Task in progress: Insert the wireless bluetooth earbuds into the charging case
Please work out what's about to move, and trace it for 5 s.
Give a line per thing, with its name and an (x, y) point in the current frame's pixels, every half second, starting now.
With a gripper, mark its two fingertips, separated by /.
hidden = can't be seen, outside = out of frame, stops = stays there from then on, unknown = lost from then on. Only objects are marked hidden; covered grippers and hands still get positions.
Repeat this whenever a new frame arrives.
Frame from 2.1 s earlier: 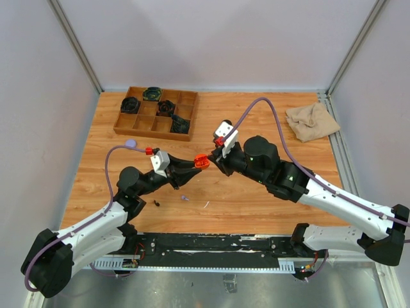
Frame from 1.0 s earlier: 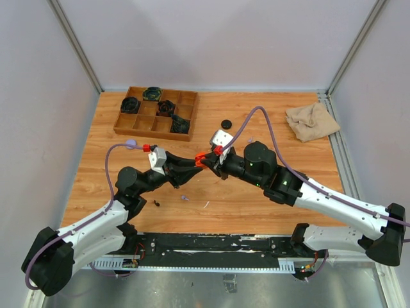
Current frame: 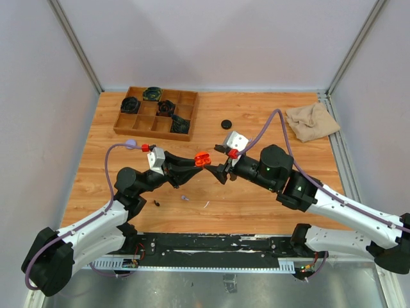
orange charging case: (202, 158) (202, 159) (202, 159) (202, 160) (204, 163) (204, 165) (205, 166) (207, 170) (209, 174) (210, 174) (231, 166)
robot's left gripper: (200, 162)/(202, 167) (200, 162)/(202, 167) (199, 162)/(201, 166) (199, 163)/(201, 167) (201, 166)/(203, 170) (202, 167)/(203, 172) (202, 166)/(203, 171) (204, 170)/(205, 175) (206, 174)/(207, 179) (207, 173)/(207, 178) (197, 155)/(206, 167)
robot's right gripper: (204, 165)/(213, 149) (199, 167)/(212, 147) (206, 161)/(222, 143) (212, 165)/(226, 146) (208, 179)/(216, 152) (204, 188)/(207, 161) (206, 189)/(207, 162) (212, 177)/(215, 158) (209, 180)/(209, 169) (211, 180)/(211, 174) (231, 170)/(233, 167)

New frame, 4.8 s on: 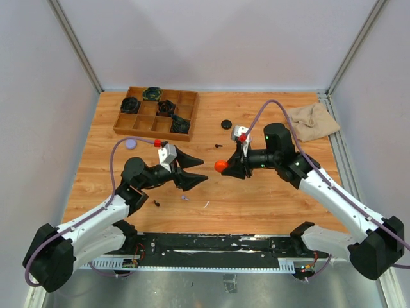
orange charging case: (221, 166) (252, 166) (273, 166) (276, 167) stops
robot's left gripper: (203, 162)/(208, 176) (180, 145)/(198, 150) (149, 147)/(170, 144) (135, 151)/(157, 147) (134, 152)/(156, 148) (129, 156)/(150, 149) (121, 149)/(139, 139) (122, 148)/(135, 139) (125, 147)/(134, 141) (132, 154)/(141, 147) (160, 157)/(170, 153)
robot's right gripper: (222, 172)/(223, 168) (250, 172)/(253, 171) (270, 169)/(273, 171) (274, 171)/(278, 173) (276, 166)/(289, 174) (267, 162)/(286, 165) (264, 163)/(283, 163) (264, 163)/(283, 163) (263, 164)/(282, 164) (258, 168)/(276, 167) (246, 179)/(263, 176)

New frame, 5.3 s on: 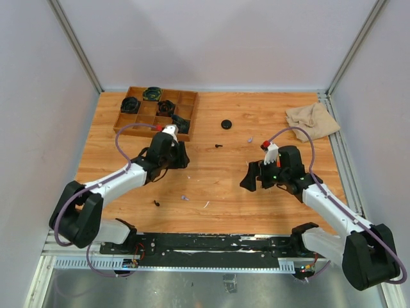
purple charging case: hidden (204, 166) (210, 170) (212, 171) (214, 171) (215, 171) (215, 171) (213, 172) (210, 173) (209, 174) (207, 175)
robot's left gripper: (177, 159)/(188, 159) (198, 163)/(207, 169) (209, 167)/(217, 177) (211, 167)/(218, 178) (210, 168)/(217, 179) (201, 162)/(215, 174) (193, 163)/(209, 164) (199, 176)/(210, 167) (202, 183)/(208, 171) (201, 179)/(204, 169) (205, 176)/(206, 169)
robot's right gripper: (241, 184)/(256, 178) (232, 178)/(246, 171) (219, 175)/(229, 168) (213, 173)/(219, 169) (211, 175)/(213, 173) (220, 170)/(222, 166) (216, 175)/(217, 170) (211, 176)/(212, 171) (208, 176)/(209, 171) stops

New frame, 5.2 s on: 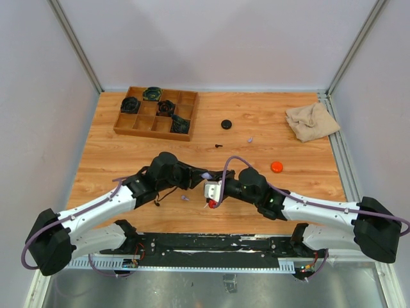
purple charging case: (207, 176) (206, 175) (205, 170) (207, 164) (214, 166) (219, 172) (219, 176) (219, 176) (218, 175) (219, 173) (220, 172)
robot's left gripper: (205, 175)/(206, 170) (204, 177)/(204, 172) (199, 170)/(201, 166) (203, 159)/(207, 159) (213, 161)/(216, 165) (218, 172)/(219, 177) (219, 174)/(219, 179) (219, 175)/(219, 180) (211, 162)/(216, 180) (211, 159)/(218, 176) (210, 157)/(218, 173)
robot's right gripper: (206, 178)/(207, 173) (208, 182)/(209, 169) (216, 184)/(221, 166) (222, 178)/(228, 163) (221, 180)/(225, 166) (221, 179)/(222, 168) (220, 182)/(220, 175) (220, 182)/(220, 177) (220, 181)/(220, 176) stops

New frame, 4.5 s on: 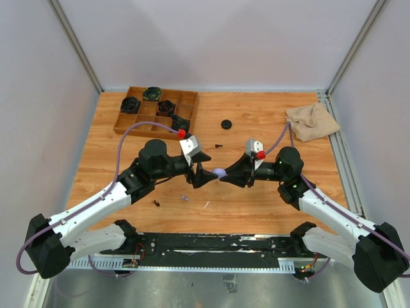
robot's left gripper: (211, 159)/(218, 176) (209, 157)/(218, 172) (206, 151)/(216, 165) (202, 150)/(214, 162) (186, 173)/(201, 173) (176, 196)/(192, 191) (178, 199)/(189, 196) (185, 195)/(192, 193) (185, 195)/(192, 195) (183, 193)/(190, 195) (185, 196)/(191, 196)
robot's right gripper: (220, 178)/(221, 173) (221, 177)/(221, 173) (222, 180)/(222, 175) (223, 179)/(223, 174) (226, 180)/(227, 176) stops

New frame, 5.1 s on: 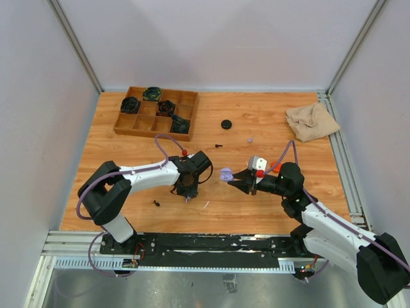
purple charging case: (226, 175) (226, 175) (226, 175) (227, 174) (227, 173) (226, 169) (229, 161) (230, 159) stops
robot's left gripper: (186, 196)/(192, 196) (187, 196)/(192, 197) (188, 196)/(192, 197) (186, 197)/(190, 198) (190, 181)/(194, 181) (205, 157)/(209, 157) (218, 153)/(221, 153) (226, 151)/(229, 152) (230, 151)/(233, 151) (231, 154)/(234, 154) (229, 155)/(236, 156)
robot's right gripper: (228, 181)/(229, 177) (228, 181)/(229, 177) (228, 181)/(230, 177) (228, 181)/(230, 177) (228, 180)/(229, 175) (227, 176)/(229, 171) (228, 168)/(231, 163) (229, 165)/(231, 160) stops

